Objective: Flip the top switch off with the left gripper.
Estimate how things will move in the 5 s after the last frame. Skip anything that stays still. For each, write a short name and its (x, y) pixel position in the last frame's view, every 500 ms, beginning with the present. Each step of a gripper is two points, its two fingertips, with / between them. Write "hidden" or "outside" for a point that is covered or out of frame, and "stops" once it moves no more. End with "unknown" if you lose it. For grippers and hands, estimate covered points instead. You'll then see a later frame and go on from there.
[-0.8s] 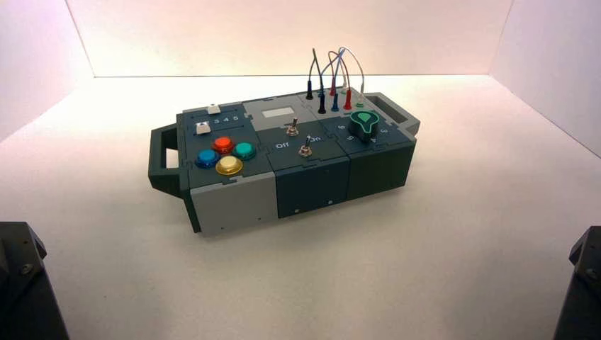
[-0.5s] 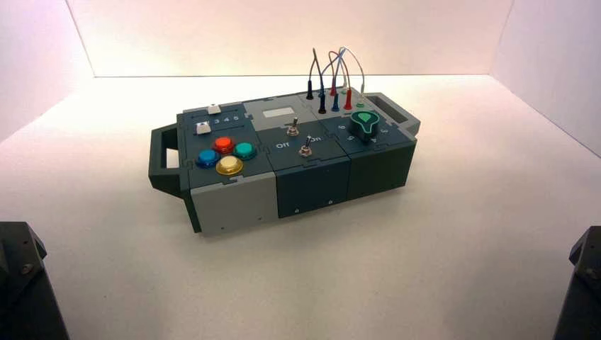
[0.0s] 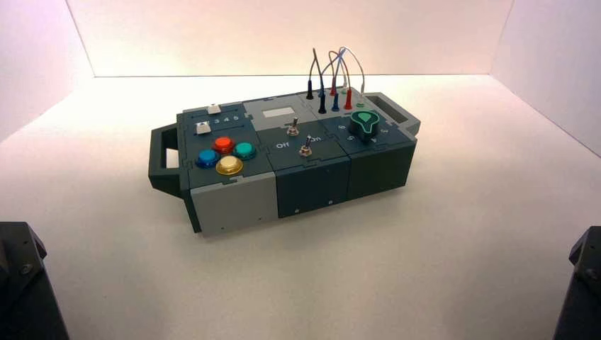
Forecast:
robot's left gripper: outside outside (252, 1)/(252, 1) (292, 52)/(293, 52) (332, 92)/(332, 92) (331, 131)/(332, 131) (334, 145)/(334, 145) (324, 149)/(324, 150) (321, 147)/(321, 147) (321, 132)/(321, 132) (322, 132)/(322, 132)
robot's right gripper: outside (421, 24)/(421, 24) (385, 98)/(385, 98) (376, 106)/(377, 106) stops

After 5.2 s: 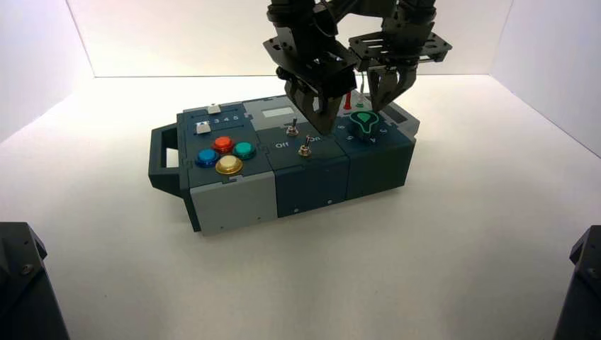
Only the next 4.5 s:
robot's left gripper: (327, 132)/(327, 132) (320, 149)/(320, 149) (308, 155)/(309, 155) (339, 137)/(339, 137) (317, 155)/(317, 155) (296, 145)/(296, 145) (316, 127)/(316, 127) (318, 137)/(319, 137) (293, 144)/(293, 144) (290, 88)/(290, 88)

